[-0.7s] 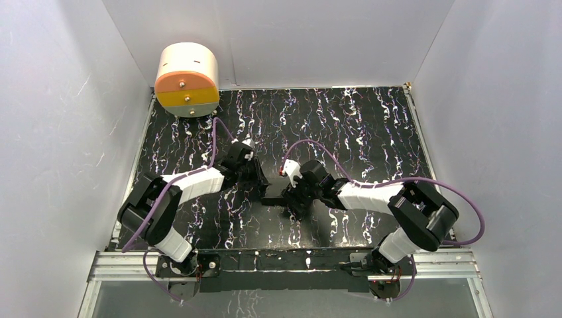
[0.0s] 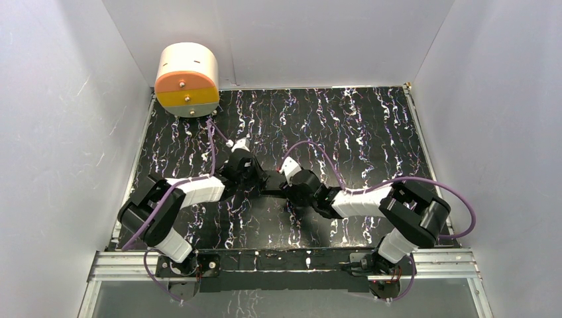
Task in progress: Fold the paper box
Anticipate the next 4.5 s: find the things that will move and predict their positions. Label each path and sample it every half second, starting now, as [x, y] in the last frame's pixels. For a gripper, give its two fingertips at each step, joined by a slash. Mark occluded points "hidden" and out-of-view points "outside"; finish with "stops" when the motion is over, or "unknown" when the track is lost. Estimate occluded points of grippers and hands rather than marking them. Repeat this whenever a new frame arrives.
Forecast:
black paper box: [275, 184] [276, 184] [277, 184] [277, 184] [280, 190] [282, 196] stops
robot's left gripper: [266, 179]/[268, 178] [261, 183]/[263, 183] [261, 181]/[263, 180] [264, 181]/[267, 180] [263, 185]/[269, 185] [259, 192]/[268, 191] [251, 186]/[265, 184] [218, 173]/[239, 166] [170, 154]/[197, 148] [171, 155]/[198, 150]
robot's right gripper: [289, 193]/[299, 184] [288, 193]/[296, 185] [288, 191]/[296, 184] [289, 194]/[299, 186] [290, 200]/[302, 190] [288, 207]/[303, 193] [291, 209]/[308, 193] [315, 182]/[339, 173] [358, 163]/[388, 164] [361, 165]/[390, 167]

